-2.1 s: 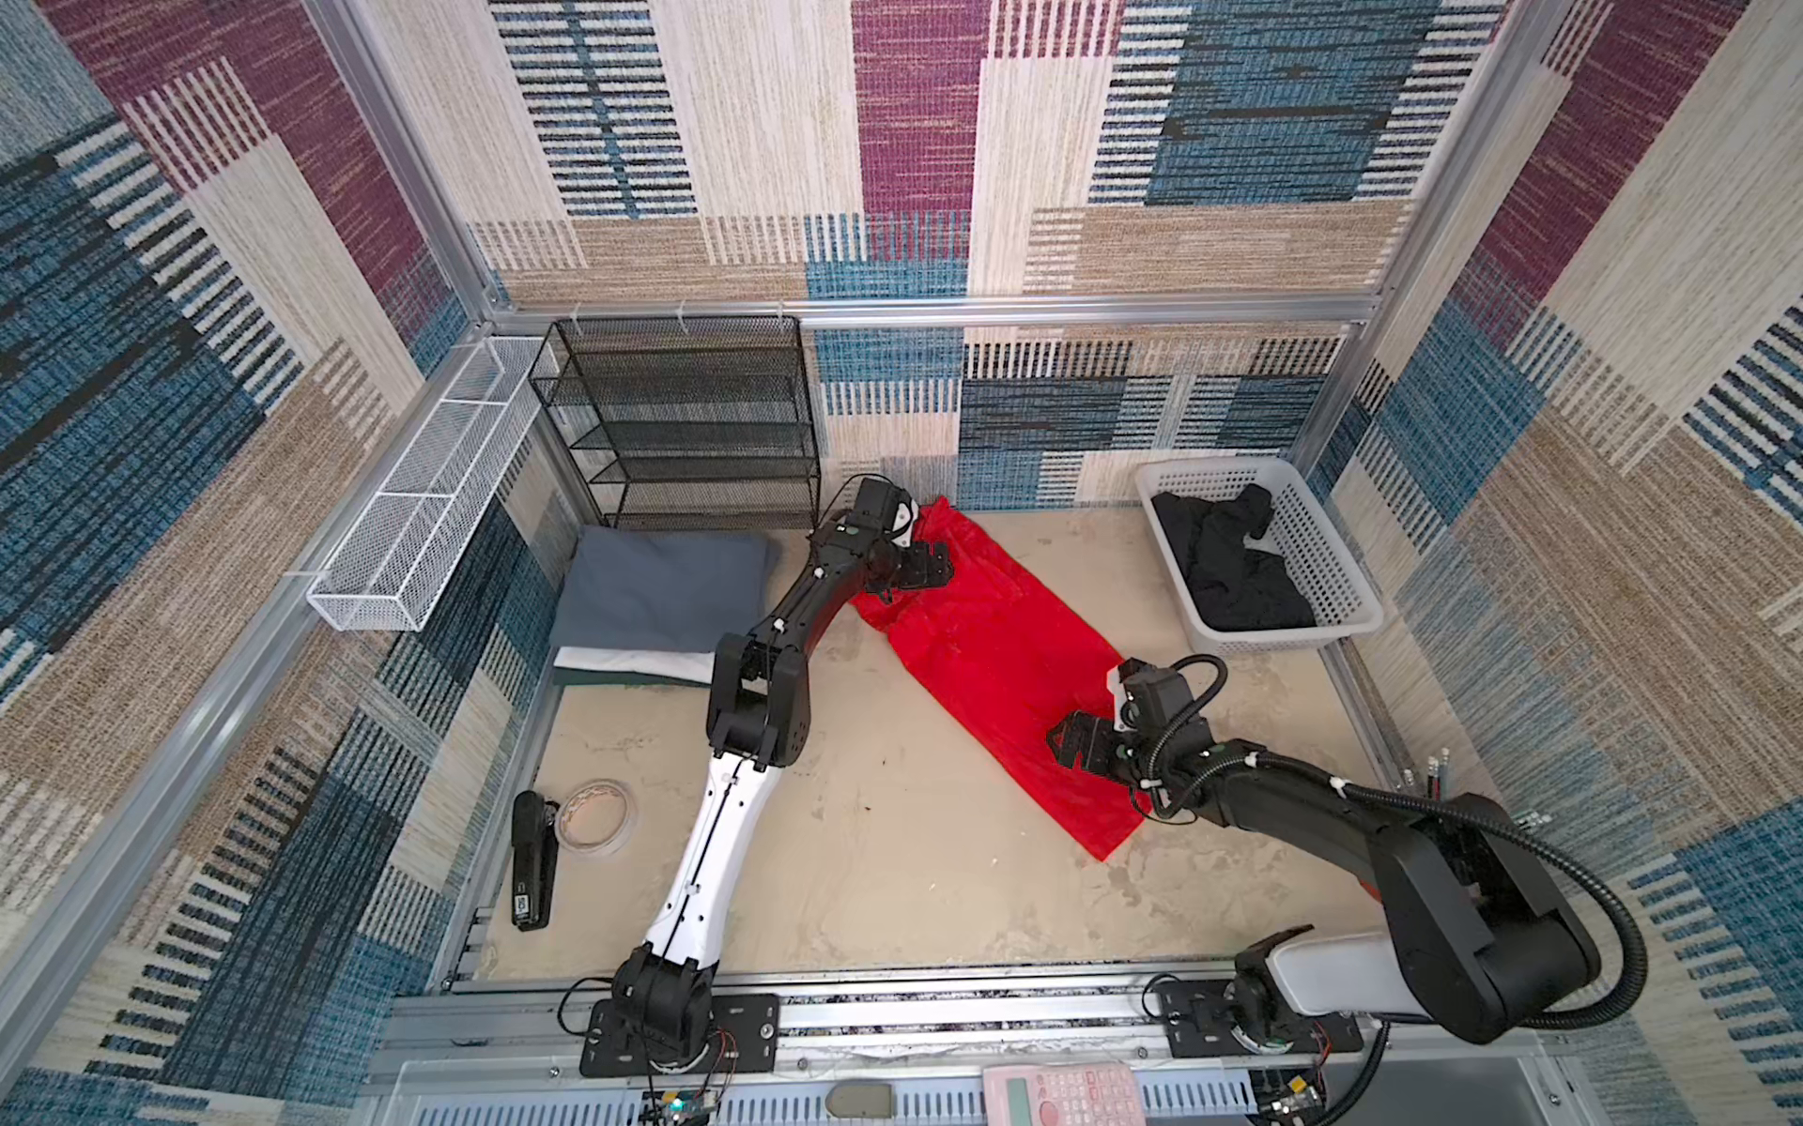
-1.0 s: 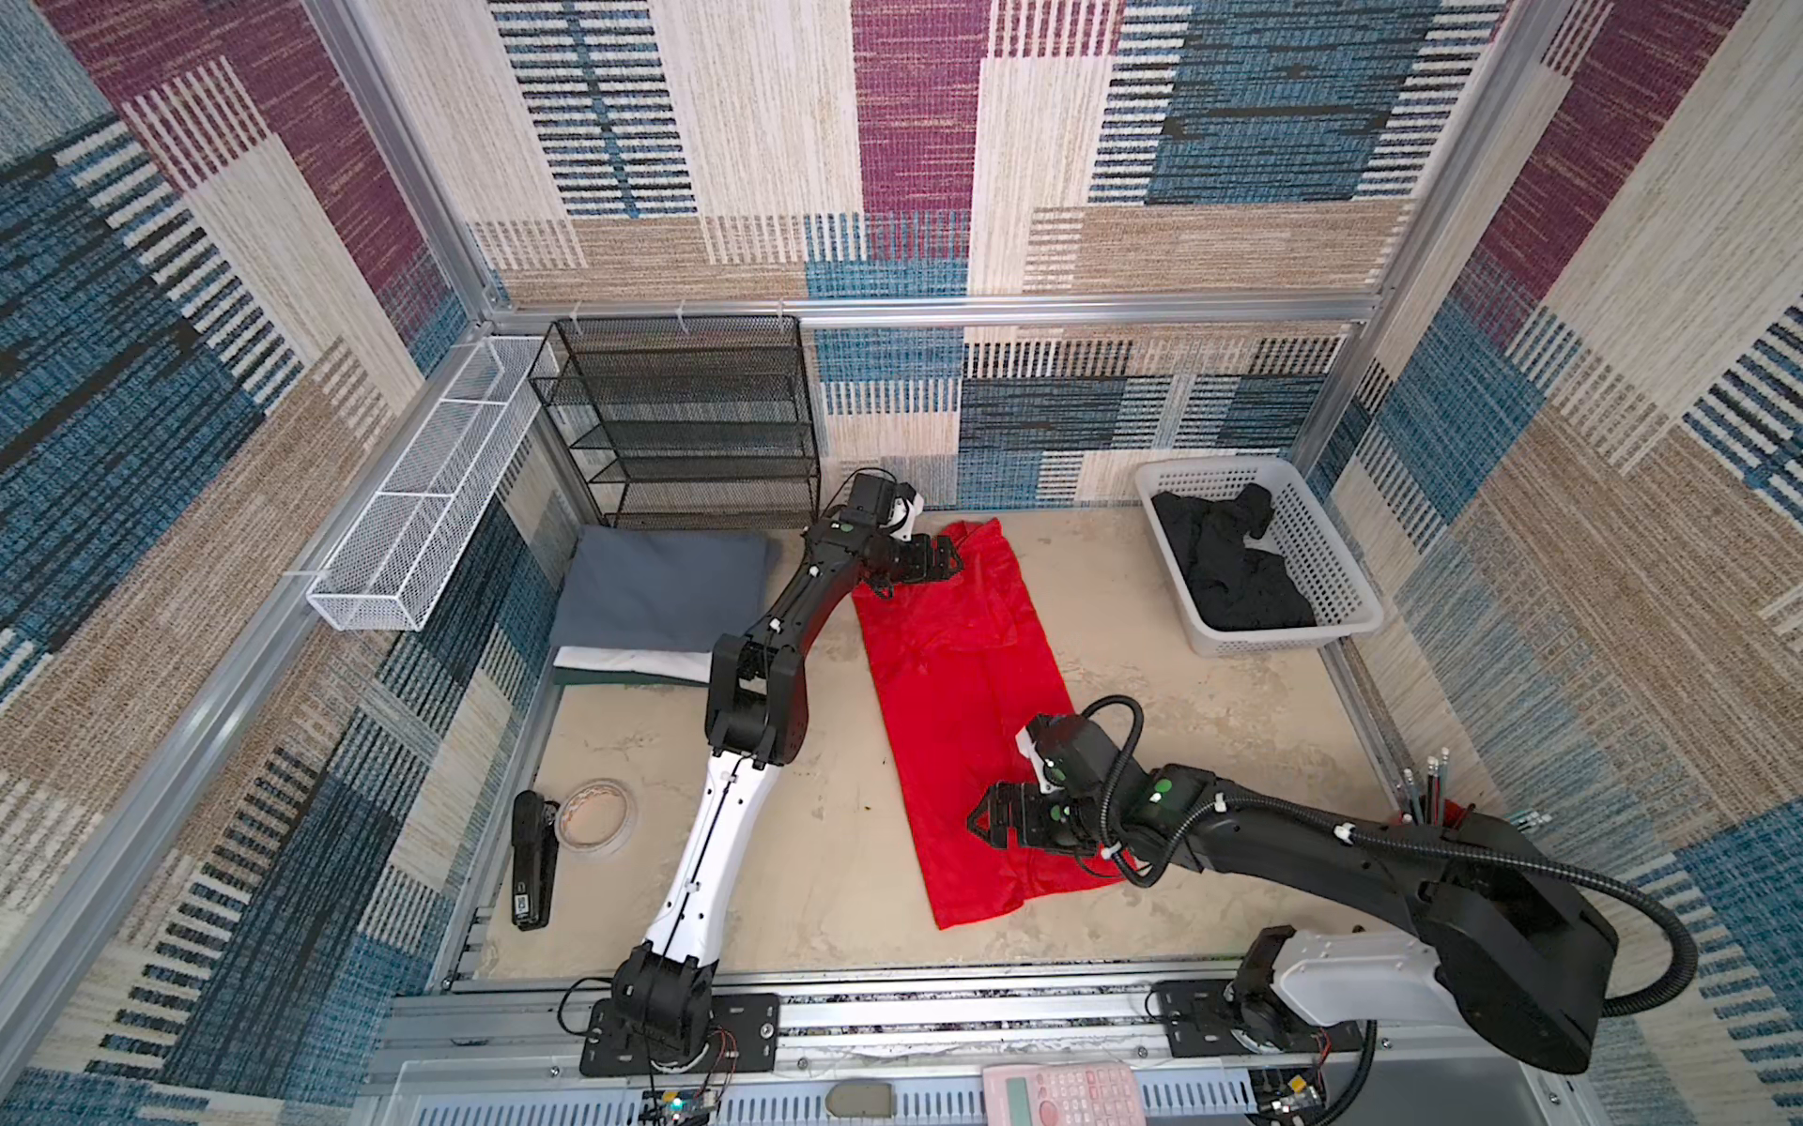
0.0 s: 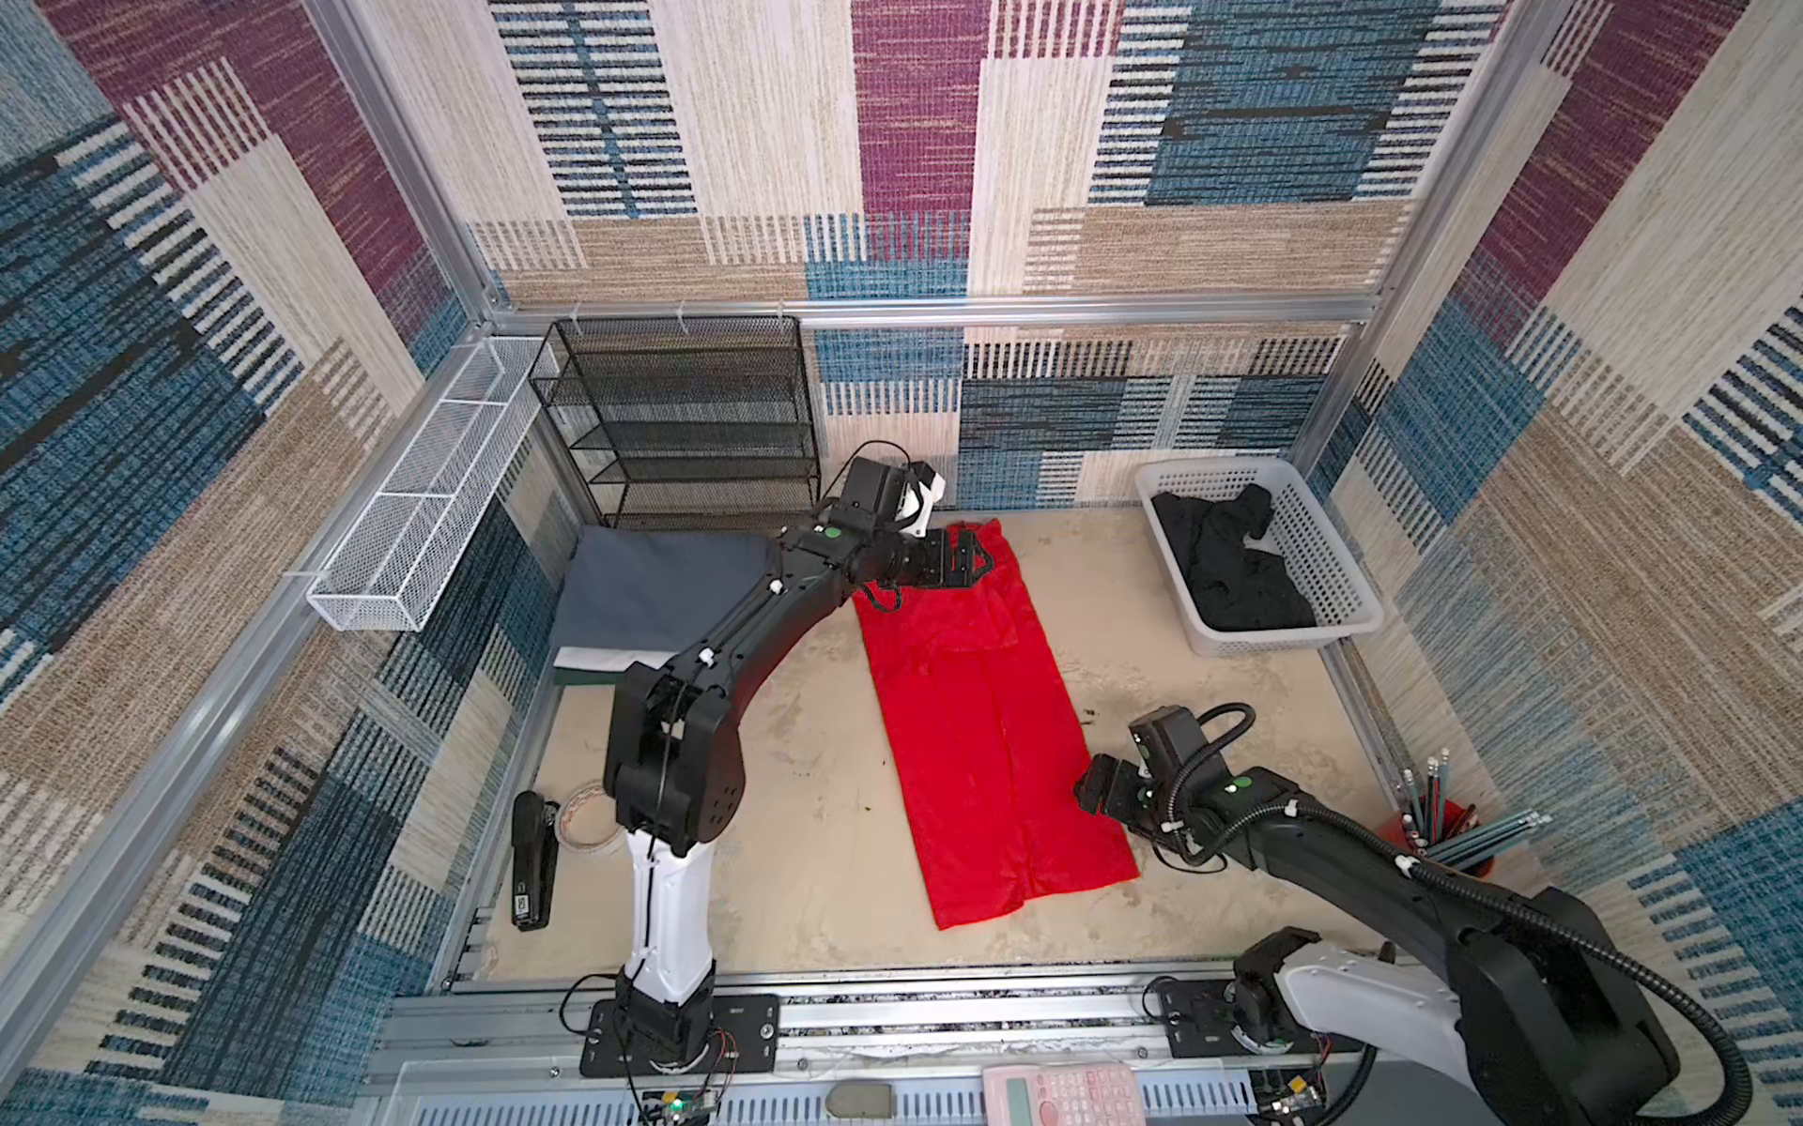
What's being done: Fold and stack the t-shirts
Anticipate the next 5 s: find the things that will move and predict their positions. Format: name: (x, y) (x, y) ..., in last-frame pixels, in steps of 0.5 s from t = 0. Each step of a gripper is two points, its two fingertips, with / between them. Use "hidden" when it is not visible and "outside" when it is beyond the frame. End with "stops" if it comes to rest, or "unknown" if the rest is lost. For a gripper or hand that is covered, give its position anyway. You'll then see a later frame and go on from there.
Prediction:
left gripper: (992, 566)/(975, 538) (939, 680)/(920, 652) (901, 730)/(879, 701) (894, 762)/(867, 735) (908, 819)/(881, 791) (926, 876)/(905, 846) (943, 903)/(930, 881) (947, 907)/(940, 892) (935, 901)/(933, 887) (927, 875)/(924, 861) (930, 850)/(924, 839)
right gripper: (1073, 791)/(1090, 814) (1083, 796)/(1098, 821) (1080, 814)/(1101, 837) (1081, 835)/(1105, 857) (1089, 858)/(1107, 872) (1081, 856)/(1095, 868) (1077, 853)/(1089, 864) (1075, 848)/(1087, 860) (1073, 844)/(1085, 856) (1062, 844)/(1073, 856) (1048, 825)/(1059, 836)

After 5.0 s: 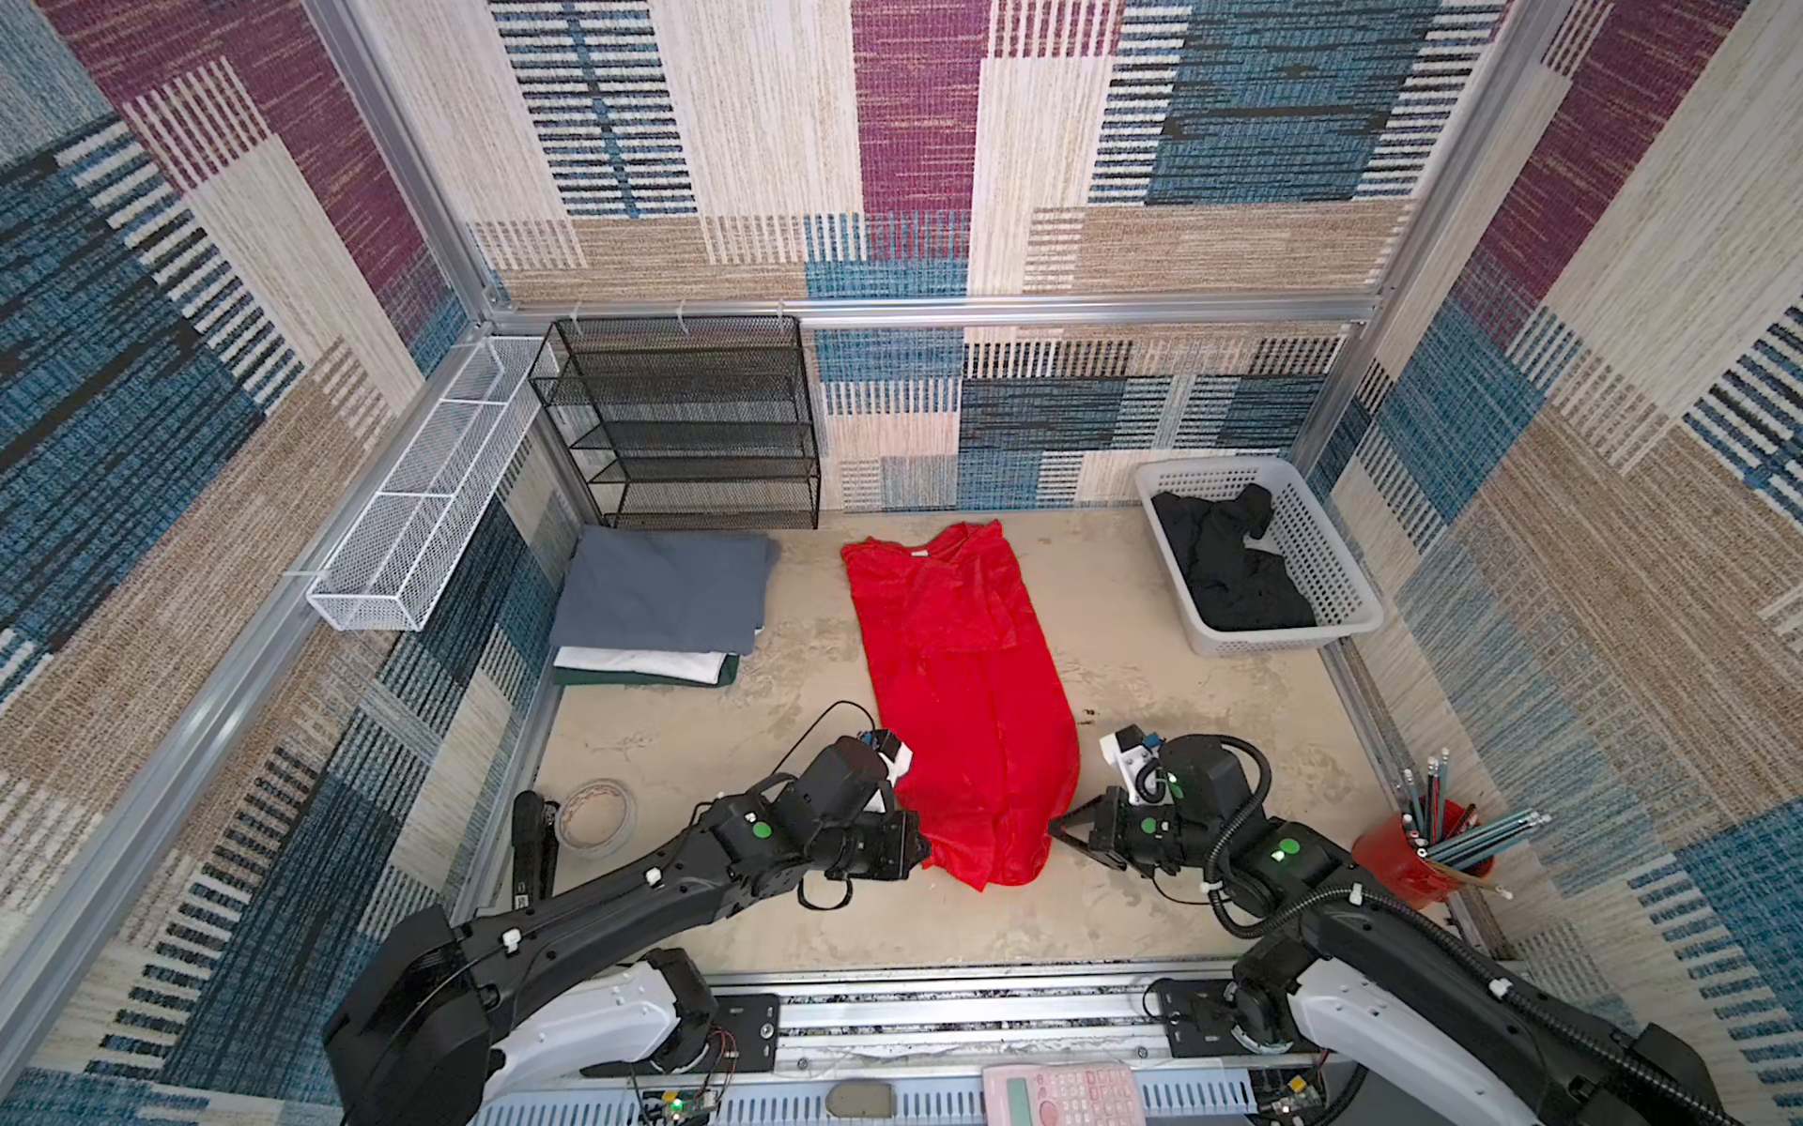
red t-shirt: (966, 698) (962, 683) (958, 667) (958, 655) stops
left gripper: (930, 850)/(924, 839) (920, 823)/(914, 812) (911, 791)/(905, 779) (910, 759)/(905, 746) (901, 716)/(897, 705) (898, 690)/(892, 678) (896, 678)/(890, 665) (897, 665)/(889, 640) (898, 652)/(888, 614) (881, 712)/(867, 673) (913, 750)/(893, 717)
right gripper: (1048, 825)/(1059, 836) (1038, 779)/(1050, 790) (1035, 731)/(1046, 742) (1039, 687)/(1048, 699) (1034, 663)/(1046, 675) (1025, 651)/(1035, 664) (1017, 647)/(1026, 659) (1016, 639)/(1028, 659) (1014, 632)/(1031, 659) (1048, 700)/(1065, 728) (1053, 724)/(1070, 746)

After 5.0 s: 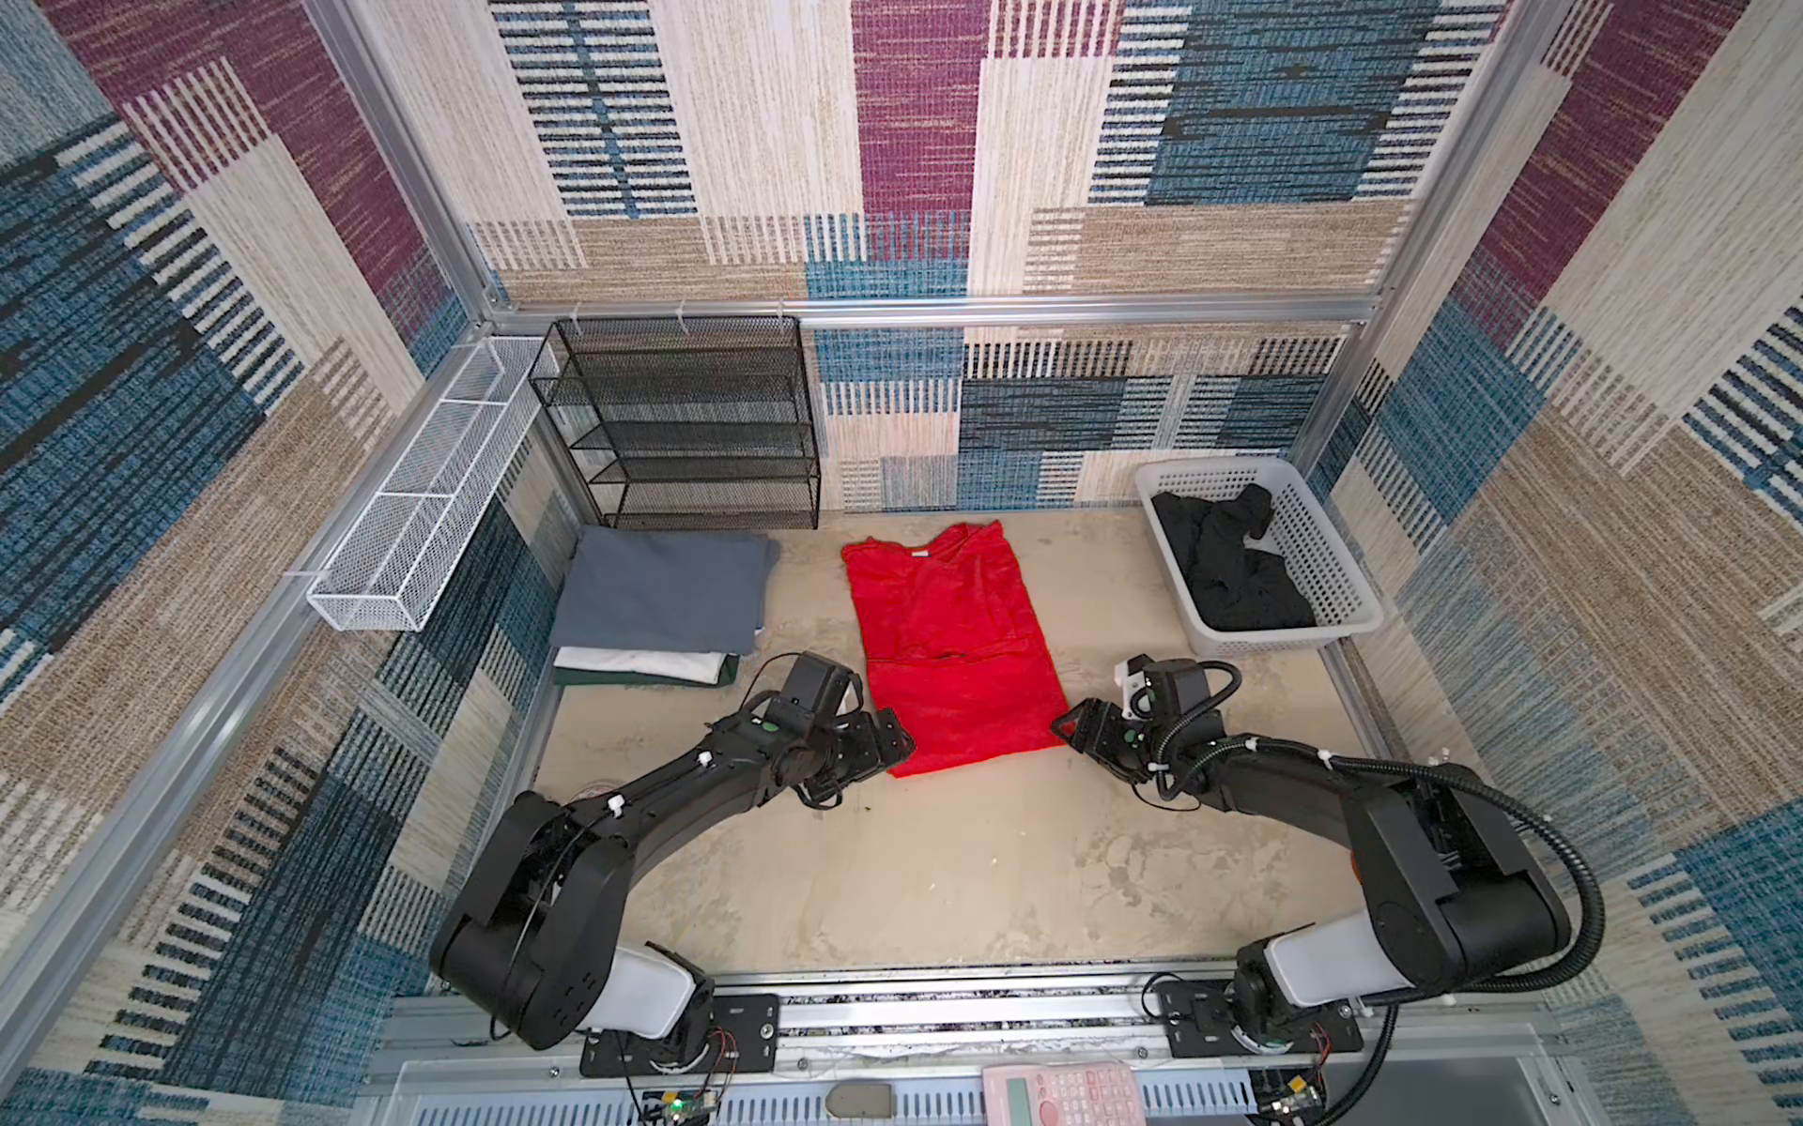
red t-shirt: (955, 647) (955, 647) (955, 647) (955, 647) (955, 646) (961, 645) (968, 657) (964, 692) stops
left gripper: (913, 749)/(893, 715) (916, 760)/(899, 738) (921, 754)/(907, 743) (905, 758)/(897, 747) (899, 748)/(893, 737) (899, 737)/(893, 726) (891, 740)/(885, 729) (879, 780)/(873, 768) (885, 794)/(879, 783) (886, 772)/(881, 761) (891, 748)/(885, 737)
right gripper: (1054, 723)/(1071, 746) (1051, 726)/(1068, 743) (1054, 735)/(1068, 746) (1058, 737)/(1070, 748) (1059, 738)/(1071, 749) (1063, 729)/(1073, 741) (1066, 738)/(1078, 749) (1059, 766)/(1071, 777) (1042, 785)/(1051, 797) (1047, 762)/(1055, 773) (1050, 736)/(1058, 747)

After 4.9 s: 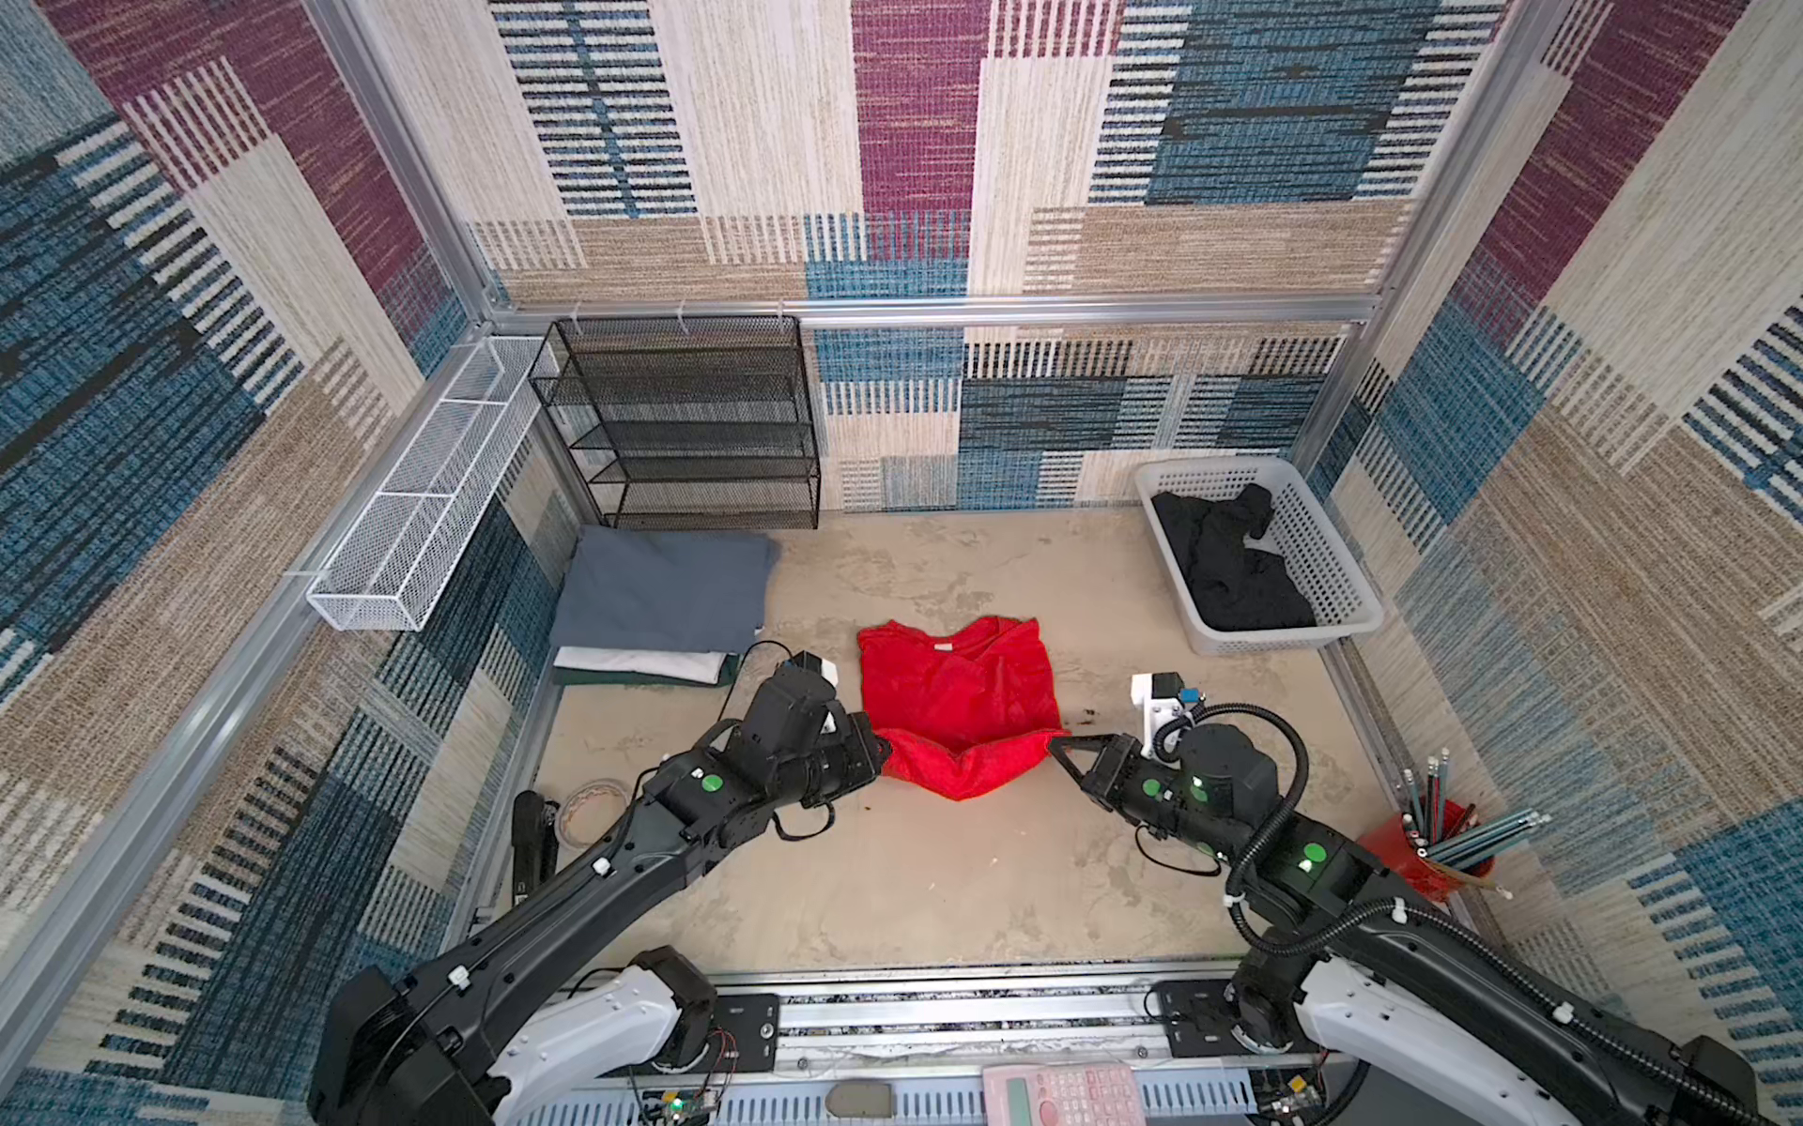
left gripper: (890, 752)/(885, 740) (892, 726)/(887, 717) (900, 694)/(894, 686) (896, 670)/(890, 661) (895, 663)/(887, 654) (884, 636)/(873, 625) (868, 617)/(848, 588) (887, 641)/(865, 607) (890, 651)/(873, 624) stops
right gripper: (1051, 740)/(1059, 752) (1044, 707)/(1053, 718) (1042, 665)/(1051, 676) (1028, 638)/(1036, 649) (1021, 623)/(1030, 635) (1001, 601)/(1012, 617) (1000, 588)/(1013, 614) (996, 599)/(1010, 623) (1003, 609)/(1014, 628) (1014, 617)/(1020, 632) (1029, 623)/(1035, 635)

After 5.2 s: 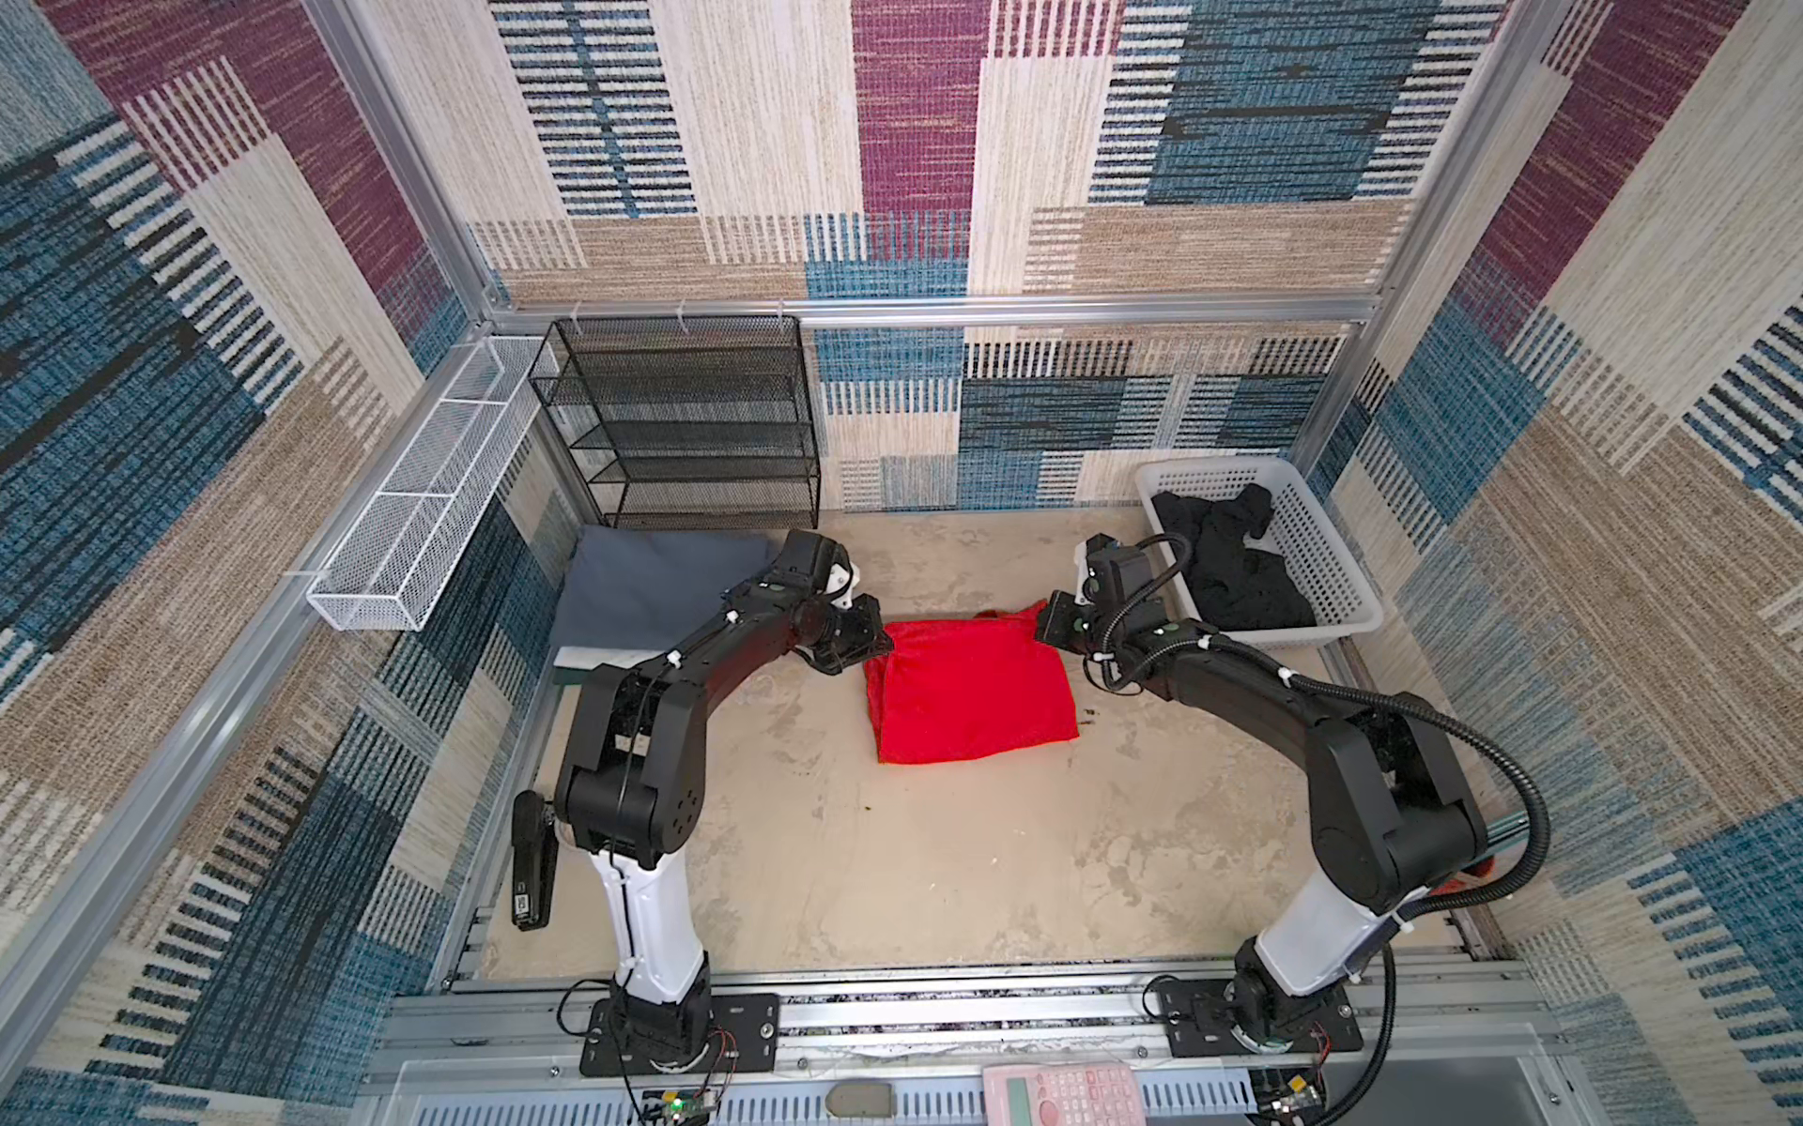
red t-shirt: (969, 687) (974, 679) (975, 681) (975, 680) (975, 678) (969, 670) (921, 642) (846, 612) (779, 590) (732, 573) (691, 560)
left gripper: (890, 647)/(882, 633) (900, 630)/(879, 604) (887, 633)/(867, 597) (895, 671)/(875, 638) (901, 692)/(882, 664) (890, 673)/(887, 659) (870, 605)/(869, 589) (827, 548)/(827, 531) (772, 514)/(772, 497) (718, 498)/(718, 482) (668, 489)/(667, 472)
right gripper: (1037, 625)/(1042, 636) (1029, 603)/(1032, 621) (1014, 580)/(1016, 610) (1017, 598)/(1025, 633) (1023, 628)/(1034, 664) (1025, 642)/(1042, 676) (1020, 667)/(1045, 702) stops

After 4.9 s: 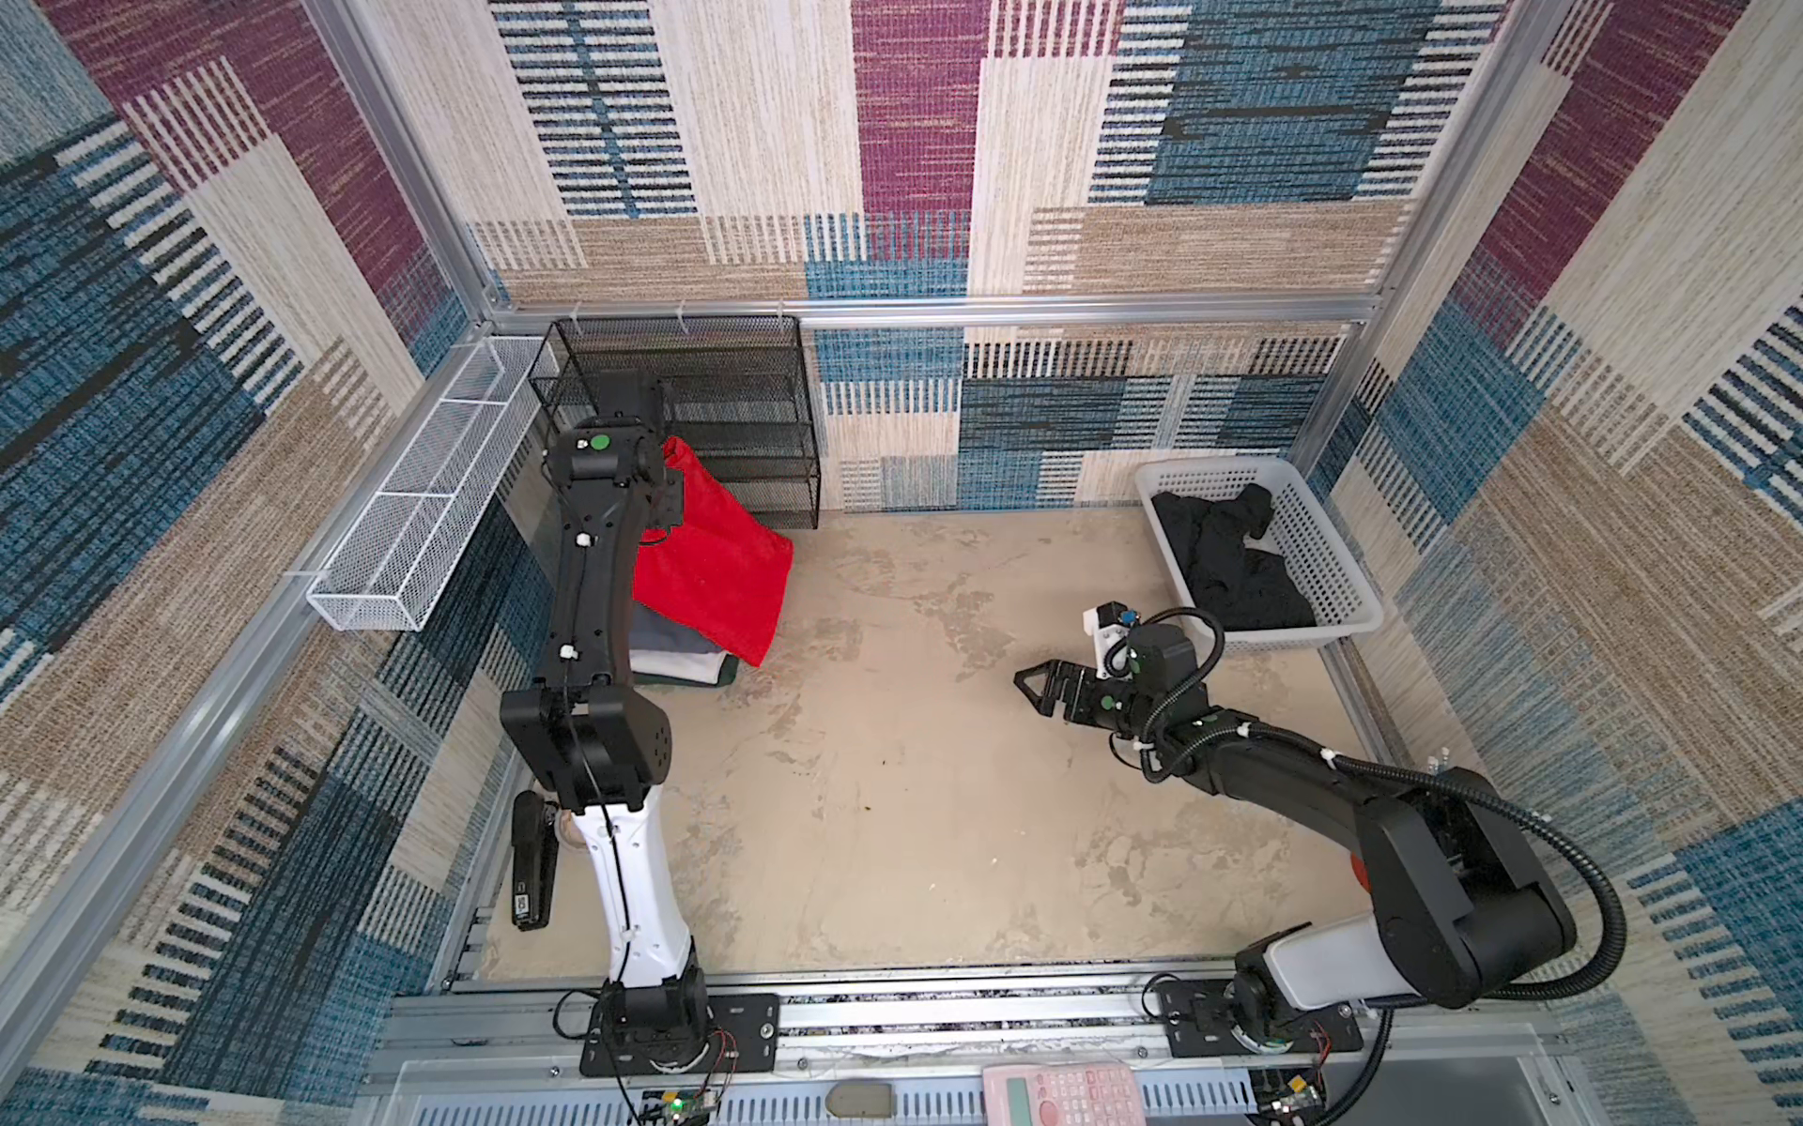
red t-shirt: (702, 563) (664, 554) (654, 577) (650, 590) stops
left gripper: (679, 490)/(679, 473) (637, 485)/(634, 468) (637, 522)/(634, 506) (641, 537)/(636, 517) (681, 557)/(676, 529) (769, 594)/(769, 559) (846, 623)/(846, 584) (811, 696)/(809, 650) (771, 730)/(760, 679) (752, 740)/(738, 687) (749, 721)/(732, 659)
right gripper: (1014, 678)/(1045, 715) (1014, 676)/(1043, 713) (1014, 676)/(1042, 712) (1014, 676)/(1043, 712) (1014, 676)/(1045, 712) (1016, 675)/(1047, 711) (1020, 673)/(1051, 710) (1071, 656)/(1083, 702) (1144, 678)/(1131, 731) (1189, 681)/(1161, 740) (1172, 687)/(1149, 743)

